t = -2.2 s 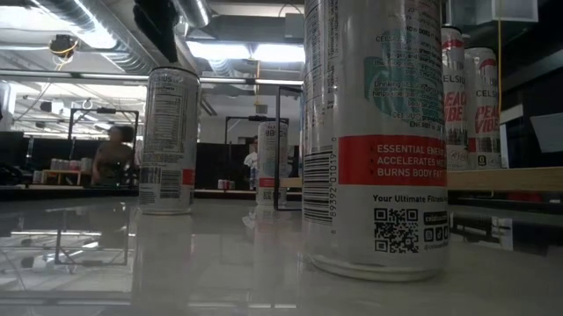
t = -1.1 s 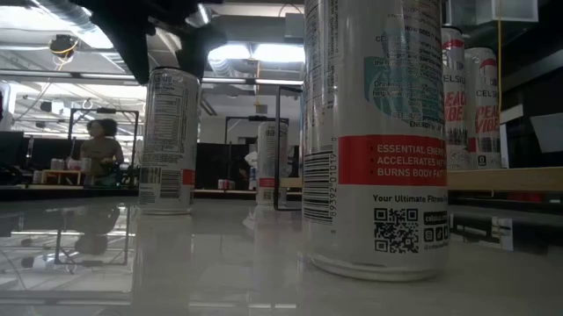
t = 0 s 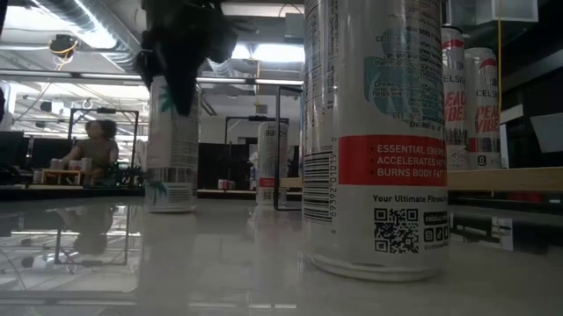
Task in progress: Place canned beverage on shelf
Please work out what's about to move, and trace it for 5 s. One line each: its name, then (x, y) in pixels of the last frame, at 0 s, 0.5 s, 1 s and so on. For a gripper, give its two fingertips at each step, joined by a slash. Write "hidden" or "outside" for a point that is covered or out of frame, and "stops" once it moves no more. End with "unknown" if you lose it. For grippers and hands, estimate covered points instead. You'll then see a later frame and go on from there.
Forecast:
robot's left gripper: (169, 121)/(181, 116) (156, 120)/(194, 118) (158, 119)/(200, 118) (160, 122)/(208, 120) (162, 123)/(217, 118) (164, 122)/(217, 117) (181, 116)/(229, 107) (216, 90)/(252, 67) (202, 11)/outside (144, 11)/outside (137, 10)/outside

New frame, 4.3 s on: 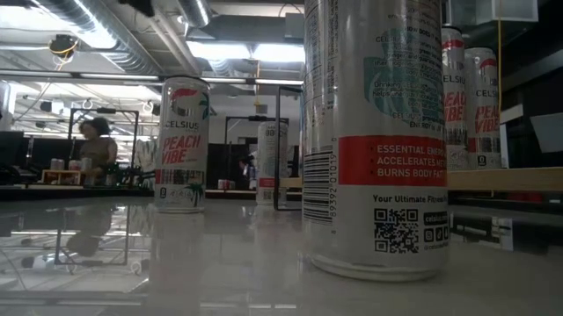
white Celsius Peach Vibe can: (183, 145) (183, 145) (183, 145) (183, 145) (183, 145) (183, 145) (183, 145) (186, 136) (200, 94) (291, 74) (402, 60)
robot's left gripper: (156, 16)/outside (138, 9)/outside (143, 14)/outside (146, 23)/outside (164, 53)/(142, 24) (185, 94)/(174, 78) (196, 121)/(187, 114) (195, 121)/(190, 115) (199, 91)/(196, 76) outside outside

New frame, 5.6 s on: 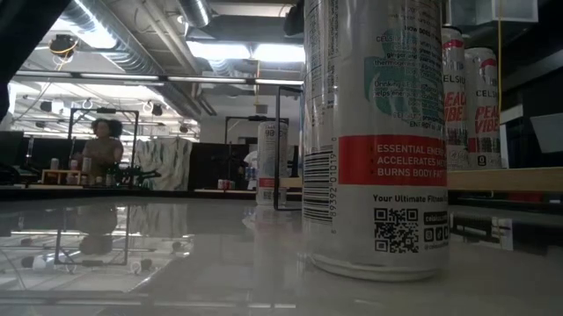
robot's left gripper: (347, 55)/(370, 31) (351, 70)/(374, 50) (351, 73)/(375, 53) (351, 73)/(379, 50) (363, 68)/(394, 42) (378, 60)/(412, 31) (378, 22)/outside outside outside outside (328, 50)/(328, 50)
robot's right gripper: outside outside outside outside outside outside outside outside outside outside outside/(351, 9)

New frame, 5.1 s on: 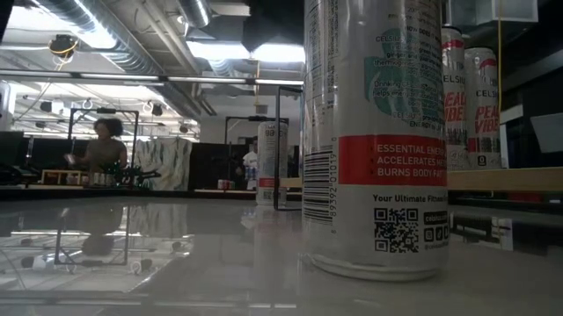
robot's left gripper: (334, 54)/(334, 54) (336, 67)/(336, 66) (335, 69)/(335, 69) (345, 68)/(345, 68) (325, 24)/(325, 24) outside (273, 34)/(285, 26) (267, 80)/(286, 70) (265, 110)/(284, 103) stops
robot's right gripper: (357, 6)/(347, 18) (349, 34)/(339, 46) (360, 48)/(346, 57) (367, 51)/(352, 58) (376, 28)/(361, 37) outside outside stops

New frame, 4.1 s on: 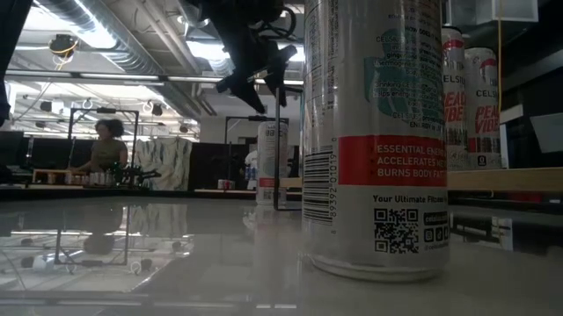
robot's left gripper: (265, 112)/(284, 106) (266, 114)/(285, 107) (267, 114)/(286, 107) (258, 118)/(280, 112) (259, 127)/(286, 124) (265, 127)/(292, 125) (264, 126)/(291, 124) (266, 119)/(295, 115) (255, 125)/(283, 124) (252, 144)/(279, 144) (265, 145)/(282, 143)

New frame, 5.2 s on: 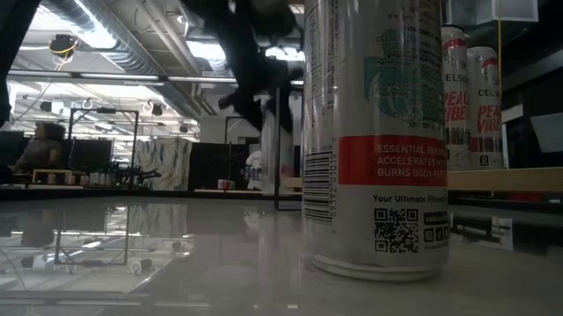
white Celsius can with red band: (277, 149) (260, 116) (243, 83) (227, 68) (213, 124) (216, 136) (216, 136) (219, 138) stops
robot's left gripper: (269, 136)/(286, 132) (260, 70)/(271, 63) outside (247, 58)/(224, 36) (221, 119)/(195, 108) (233, 117)/(205, 104) (234, 120)/(200, 100) (237, 111)/(209, 95) (203, 92)/(179, 65) (152, 76)/(155, 28) (130, 61)/outside
robot's right gripper: outside outside outside outside outside outside outside outside outside outside (262, 11)/(263, 21)

